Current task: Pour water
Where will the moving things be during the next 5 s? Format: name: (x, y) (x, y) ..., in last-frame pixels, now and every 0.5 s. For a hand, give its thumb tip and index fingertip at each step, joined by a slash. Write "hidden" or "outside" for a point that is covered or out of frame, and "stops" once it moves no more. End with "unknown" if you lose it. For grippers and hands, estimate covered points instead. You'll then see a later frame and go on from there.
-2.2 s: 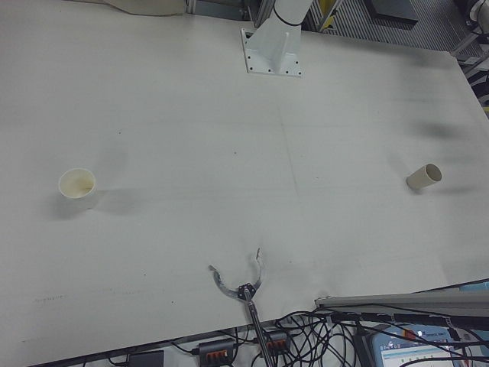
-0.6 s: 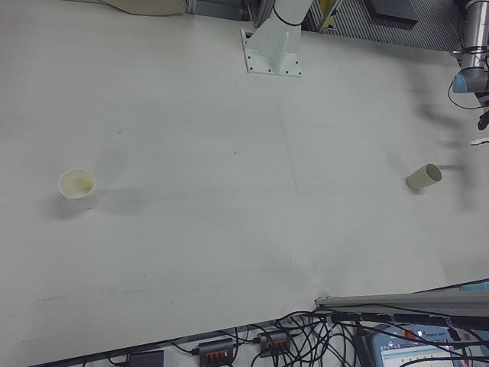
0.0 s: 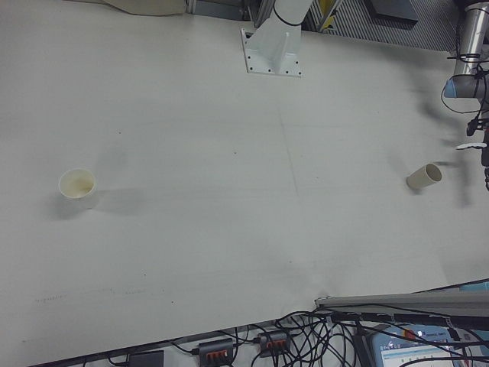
beige paper cup: (424, 177) (424, 177) (424, 177) (424, 177) (424, 177) (425, 176) (428, 175) (433, 174) (446, 171) (458, 168) (466, 167)
right robot hand: (457, 148)/(487, 189) (443, 151)/(473, 193) (429, 154)/(457, 197) (420, 156)/(445, 200) (416, 158)/(438, 203) (412, 162)/(432, 202) (414, 167)/(426, 191) (418, 170)/(424, 182) (430, 167)/(437, 179) (443, 164)/(450, 177) (451, 162)/(459, 177)

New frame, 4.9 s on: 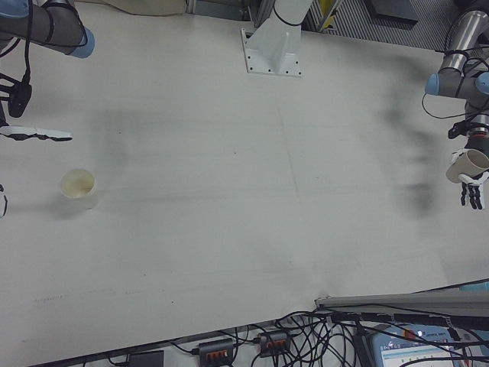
left robot hand: (71, 137)/(2, 216) (45, 148)/(1, 227) (39, 158)/(8, 234) (64, 165)/(28, 236) (88, 172)/(48, 238) (98, 169)/(60, 232) (106, 165)/(72, 226) (104, 163)/(69, 224) (95, 163)/(58, 223) (86, 163)/(48, 222) (96, 167)/(64, 222)

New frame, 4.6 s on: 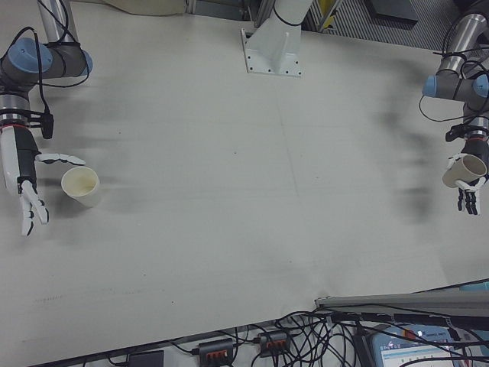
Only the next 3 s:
white paper cup: (81, 187) (85, 187) (89, 186) (88, 185) (83, 184) (70, 183) (61, 187)
beige paper cup: (465, 171) (465, 171) (465, 171) (465, 171) (460, 171) (431, 164) (348, 139)
left robot hand: (84, 163)/(45, 222) (100, 169)/(72, 222) (113, 174)/(94, 219) (110, 176)/(96, 205) (105, 178)/(94, 197) (100, 180)/(84, 200) (99, 183)/(78, 206)
right robot hand: (449, 166)/(457, 181) (449, 166)/(457, 182) (449, 167)/(457, 182) (449, 167)/(457, 182) (443, 166)/(452, 181) (413, 157)/(420, 174) (333, 132)/(332, 147)

